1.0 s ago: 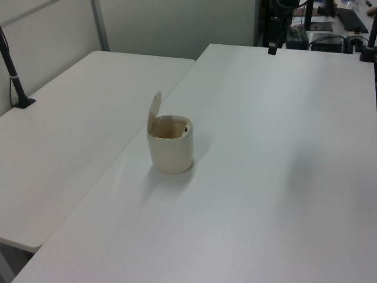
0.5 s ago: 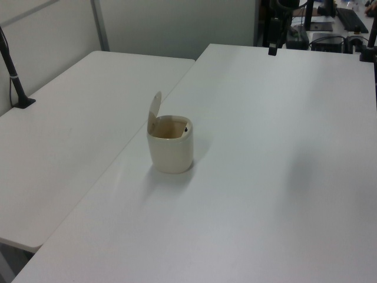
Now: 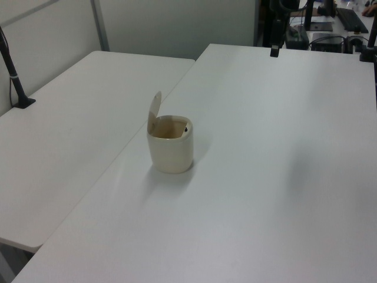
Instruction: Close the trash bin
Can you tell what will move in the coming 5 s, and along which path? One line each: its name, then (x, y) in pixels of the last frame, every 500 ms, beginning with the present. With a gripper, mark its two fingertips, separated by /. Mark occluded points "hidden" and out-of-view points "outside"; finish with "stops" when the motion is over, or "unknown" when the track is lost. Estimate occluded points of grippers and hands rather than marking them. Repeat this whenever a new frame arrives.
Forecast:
gripper: (280, 45)/(274, 57) (256, 59)/(253, 67) (208, 70)/(208, 70) (168, 77)/(168, 77) (151, 80)/(151, 80) (149, 97)/(149, 97) (149, 99)/(149, 99) (158, 104)/(158, 104) (173, 111)/(173, 111) (181, 120)/(181, 120) (183, 121)/(183, 121)

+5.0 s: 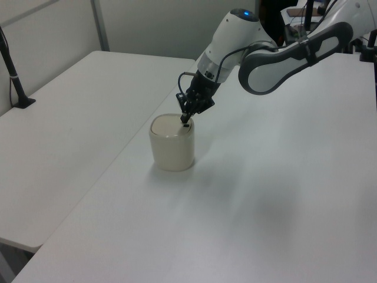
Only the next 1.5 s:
gripper: (183, 121)/(183, 121) (183, 121)/(183, 121) (211, 100)/(200, 100) (273, 59)/(251, 68)

